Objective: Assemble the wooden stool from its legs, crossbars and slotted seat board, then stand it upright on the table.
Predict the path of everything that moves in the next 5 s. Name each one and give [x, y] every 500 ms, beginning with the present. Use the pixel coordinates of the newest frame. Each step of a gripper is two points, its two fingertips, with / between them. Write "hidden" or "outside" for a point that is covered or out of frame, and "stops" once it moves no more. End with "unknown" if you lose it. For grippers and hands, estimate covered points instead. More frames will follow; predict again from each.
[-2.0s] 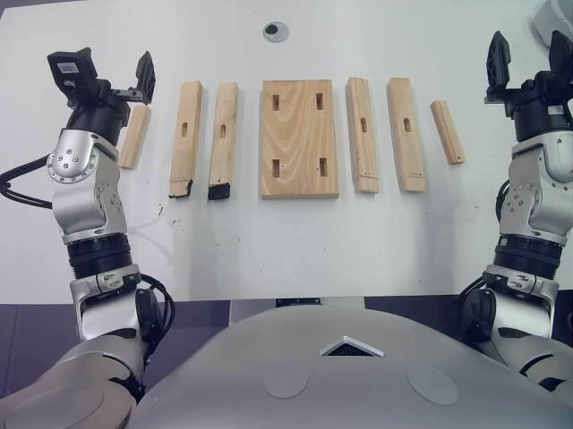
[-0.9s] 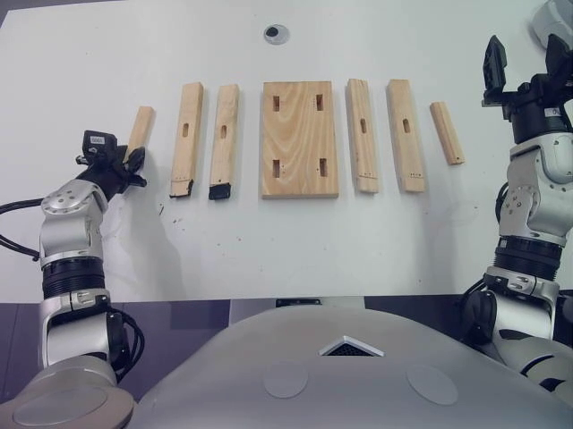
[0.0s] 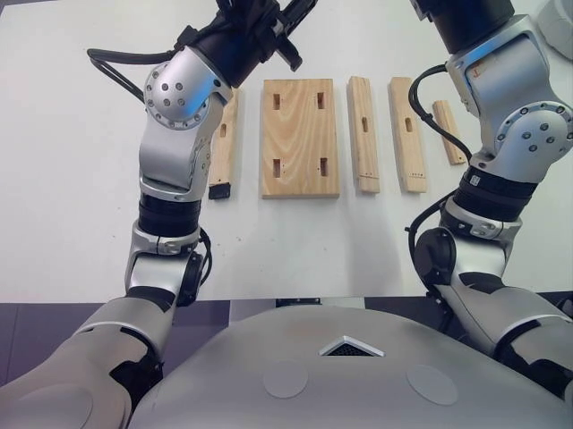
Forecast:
left gripper: [292, 0]/[327, 0] [300, 0]/[345, 0] [262, 0]/[310, 0] [224, 0]/[276, 1] [201, 0]/[255, 1] [200, 0]/[254, 0] [200, 0]/[253, 1] [201, 0]/[254, 3] [204, 0]/[255, 4] stops
right gripper: outside outside outside outside [413, 55]/[429, 61] [410, 53]/[426, 59] [412, 58]/[429, 65] [413, 62]/[429, 69] [411, 62]/[427, 67] [409, 61]/[424, 66] [404, 66]/[420, 69]

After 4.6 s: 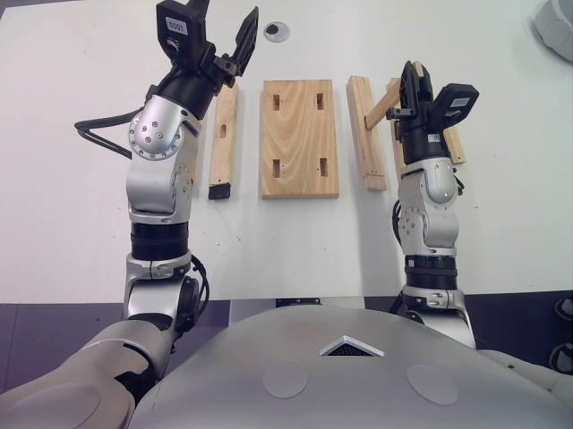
short wooden crossbar: [393, 97] [393, 100] [392, 103] [397, 105] [406, 108] [409, 108] [410, 107] [411, 105] [410, 102] hidden hidden
plain wooden leg: [366, 133] [373, 135] [380, 137] [382, 138] [385, 138] [386, 138] [388, 137] [390, 135] [386, 94] [362, 16] [318, 15]
plain wooden leg: [406, 134] [407, 135] [408, 136] [410, 136] [412, 137] [414, 137] [415, 136] [419, 135] stops
left gripper: [208, 0]/[257, 6] [208, 0]/[257, 7] [208, 0]/[257, 7] [209, 0]/[258, 8] [211, 0]/[260, 9] [212, 0]/[260, 12] [212, 0]/[259, 16] [212, 0]/[258, 19] [212, 0]/[260, 13] [215, 0]/[264, 0] [224, 0]/[260, 0]
right gripper: [408, 61]/[424, 65] [403, 67]/[419, 70] [398, 73]/[414, 74] [405, 77]/[421, 78] [417, 81]/[433, 82] [405, 107]/[428, 104] [387, 139]/[419, 131] [382, 159]/[415, 149] [383, 126]/[415, 114] [362, 58]/[401, 36] [326, 61]/[363, 31]

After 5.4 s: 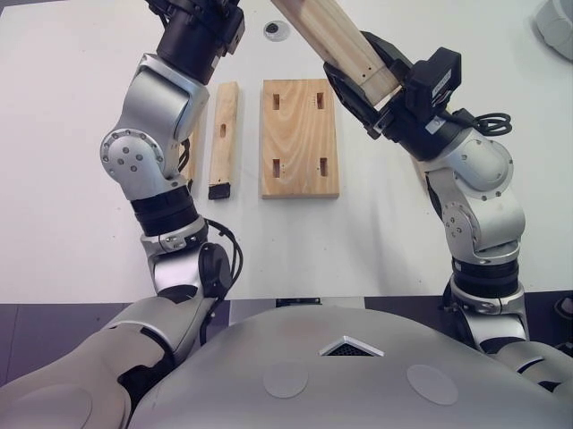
short wooden crossbar: hidden [279, 89] [276, 99] [272, 110] [277, 114] [290, 114] [286, 132] [287, 137] [288, 140] [290, 143] [296, 148]
plain wooden leg: [317, 16] [239, 76] [214, 94] [209, 104] [216, 109] [229, 102] [224, 117] [224, 122] [225, 124] [225, 126] [231, 134]
slotted wooden seat board: [300, 139] [300, 139] [300, 139] [300, 139] [299, 139] [295, 139] [287, 144] [287, 145] [288, 145] stops
left gripper: [224, 0]/[256, 0] [192, 44]/[217, 36] [179, 61]/[200, 51] [176, 74]/[197, 64] [184, 78]/[205, 69] [205, 68]/[227, 57] [202, 88]/[225, 80] [201, 93]/[229, 85] [200, 95]/[235, 86] [199, 96]/[241, 87] [166, 77]/[223, 72]
right gripper: [324, 62]/[363, 31] [347, 130]/[378, 104] [357, 160]/[384, 138] [371, 163]/[399, 144] [372, 161]/[399, 142] [373, 156]/[400, 137] [378, 161]/[406, 141] [377, 164]/[405, 144] [375, 167]/[403, 148] [372, 170]/[400, 151] [379, 168]/[409, 152]

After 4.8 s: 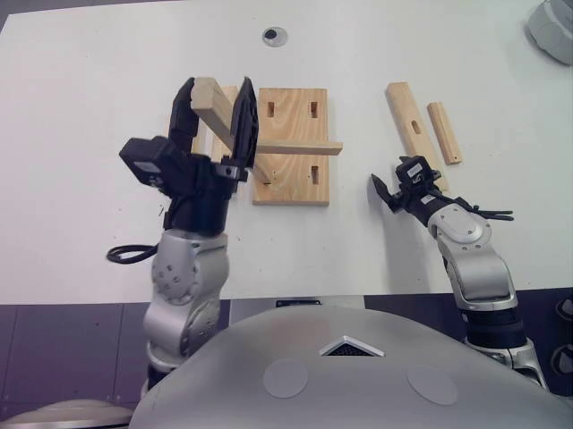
short wooden crossbar: [295, 147] [296, 148] [296, 148] [296, 148] [296, 148] [296, 148] [296, 148] [296, 148] [296, 148] [293, 151] [318, 150]
plain wooden leg: [231, 133] [232, 135] [232, 135] [232, 135] [232, 135] [232, 135] [232, 135] [232, 135] [232, 135] [228, 137] [256, 143]
wooden leg with black taped end: [223, 140] [223, 140] [223, 140] hidden hidden hidden hidden hidden [446, 119] [425, 132] [420, 134]
left gripper: [192, 77]/[247, 76] [125, 78]/[186, 66] [198, 159]/[242, 163] [158, 71]/[199, 72] [125, 0]/[166, 0] outside outside outside [179, 122]/[222, 145] [210, 144]/[246, 169] [235, 153]/[268, 177]
right gripper: [372, 173]/[400, 156] [389, 159]/[422, 146] [392, 156]/[424, 141] [443, 69]/[484, 63] [483, 0]/[533, 0] outside outside outside [500, 84]/[507, 95] [470, 96]/[478, 105] [463, 96]/[473, 105]

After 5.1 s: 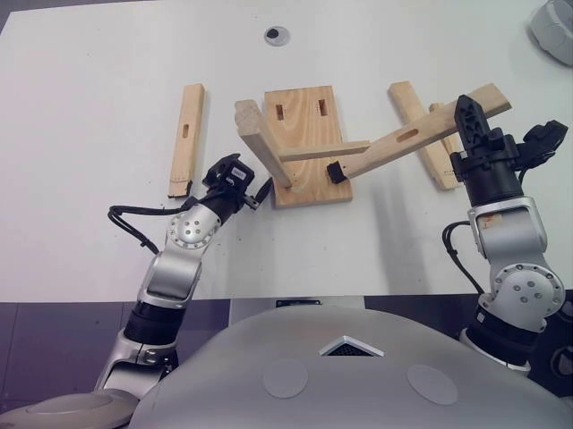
short wooden crossbar: [324, 150] [331, 146] [326, 135] [316, 128] [312, 122] [312, 122] [330, 105] [332, 105] [333, 102] [334, 95] [338, 89]
plain wooden leg: [263, 145] [273, 143] [269, 143] [260, 141] [261, 141] [261, 141] [280, 131] [281, 132] [283, 129] [287, 120] [292, 112]
wooden leg with black taped end: [420, 134] [419, 115] [399, 95] [386, 78] [381, 73] [381, 73] [371, 82] [371, 83] [372, 81] [374, 74] [378, 67]
slotted wooden seat board: [306, 146] [308, 143] [302, 138] [294, 131] [289, 130] [289, 130] [289, 131] [289, 131] [290, 129] [291, 124] [294, 120]
left gripper: [239, 154]/[272, 177] [244, 147]/[277, 170] [245, 137]/[277, 164] [275, 63]/[297, 101] [322, 96]/[330, 136] [323, 87]/[331, 127] [346, 42]/[355, 88] [353, 16]/[365, 33] [358, 9]/[370, 18] [357, 30]/[367, 63] [353, 44]/[363, 92]
right gripper: [463, 95]/[474, 104] [447, 72]/[468, 79] [411, 53]/[444, 57] [391, 34]/[426, 38] [381, 26]/[417, 27] [381, 25]/[417, 26] [369, 49]/[404, 46] [369, 50]/[404, 48] [371, 48]/[405, 46] [373, 41]/[406, 39] [377, 38]/[409, 36]

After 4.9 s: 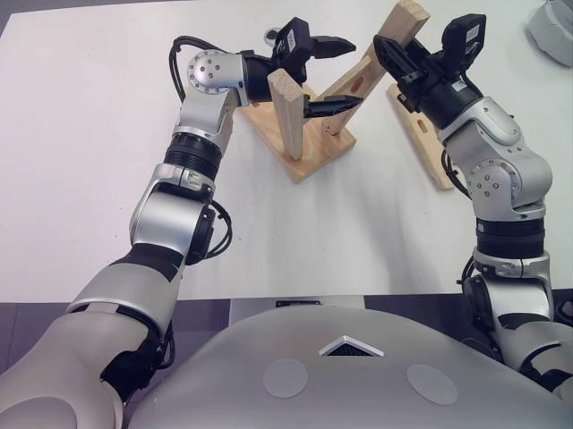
short wooden crossbar: [335, 90] [349, 82] [363, 73] [364, 72] [344, 84] [324, 95] [313, 97] [313, 100] [307, 102] stops
plain wooden leg: [289, 114] [305, 106] [321, 98] [319, 95] [292, 99] [265, 103] [252, 101] [251, 106] [245, 105] stops
plain wooden leg: [425, 133] [425, 133] [425, 133] [424, 131] [422, 124] [420, 118] stops
wooden leg with black taped end: [375, 69] [389, 62] [403, 54] [406, 56] [393, 70] [380, 85] [370, 90] [369, 90] stops
slotted wooden seat board: [292, 121] [302, 115] [311, 110] [314, 109] [308, 112] [301, 115] [296, 115] [295, 116] stops
left gripper: [356, 47]/[364, 99] [342, 29]/[360, 61] [327, 11]/[355, 23] [309, 0]/[346, 0] [287, 0]/[332, 0] [266, 0]/[317, 0] outside [294, 0]/[359, 17] [291, 4]/[347, 33] [282, 16]/[335, 47] outside
right gripper: [375, 36]/[407, 34] [386, 48]/[414, 46] [397, 60]/[420, 58] [395, 82]/[414, 78] [373, 119]/[387, 109] [351, 157]/[360, 140] [374, 137]/[388, 126] [375, 131]/[391, 121] [374, 127]/[391, 118] [388, 97]/[409, 90] outside

